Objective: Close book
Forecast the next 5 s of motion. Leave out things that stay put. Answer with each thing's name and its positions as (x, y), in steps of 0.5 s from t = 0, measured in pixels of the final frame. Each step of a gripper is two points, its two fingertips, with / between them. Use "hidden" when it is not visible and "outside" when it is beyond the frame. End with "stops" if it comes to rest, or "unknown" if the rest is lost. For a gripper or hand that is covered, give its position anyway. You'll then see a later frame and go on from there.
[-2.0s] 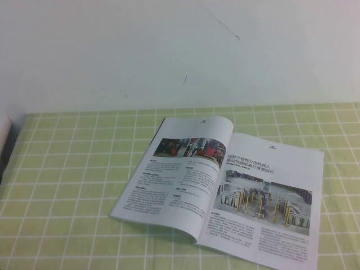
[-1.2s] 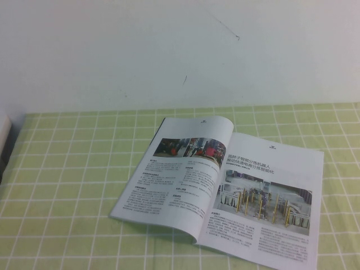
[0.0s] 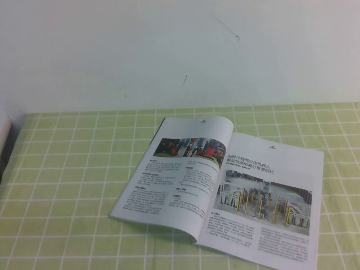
magazine: (220, 189) (220, 189) (220, 188) (218, 187) (219, 187) (222, 187) (229, 186) (227, 186) (234, 187) (242, 187) (245, 188)
left gripper: outside outside (89, 156)/(89, 164) (130, 141)/(129, 149) (157, 158)/(155, 165) (191, 169)/(189, 176) (254, 162)/(251, 169) (178, 145)/(176, 152) (230, 148)/(227, 156) (281, 151)/(278, 159) (280, 159)/(276, 167)
right gripper: outside outside (306, 222)/(309, 231) (301, 231)/(305, 240) (301, 231)/(305, 240) (301, 231)/(305, 240) (301, 231)/(305, 240) (303, 232)/(305, 241) (307, 229)/(308, 239) (311, 226)/(312, 236) (312, 227)/(313, 237)

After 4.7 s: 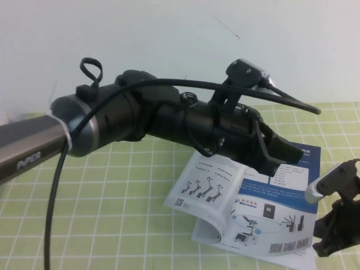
magazine: (245, 187) (245, 189) (245, 190) (242, 190) (237, 188) (244, 190) (253, 194) (260, 198) stops
left gripper: (302, 152)/(298, 161) (265, 163)/(262, 171) (228, 174)/(225, 182) (240, 172)/(237, 179) (211, 148)/(208, 156) (202, 170)/(200, 178) (224, 159)/(219, 168) (205, 142)/(199, 152) (56, 105)/(52, 120) outside (28, 233)/(35, 239)
right gripper: (313, 225)/(313, 235) (312, 228)/(312, 238) (311, 231)/(311, 241) (311, 233)/(310, 244) (304, 224)/(304, 232) (302, 236)/(302, 244) (315, 230)/(318, 238) (325, 226)/(330, 233) outside outside outside

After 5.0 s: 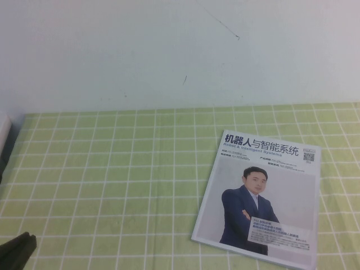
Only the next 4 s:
left gripper: (28, 233)/(35, 239) (40, 264)/(47, 268) outside outside outside outside outside outside outside

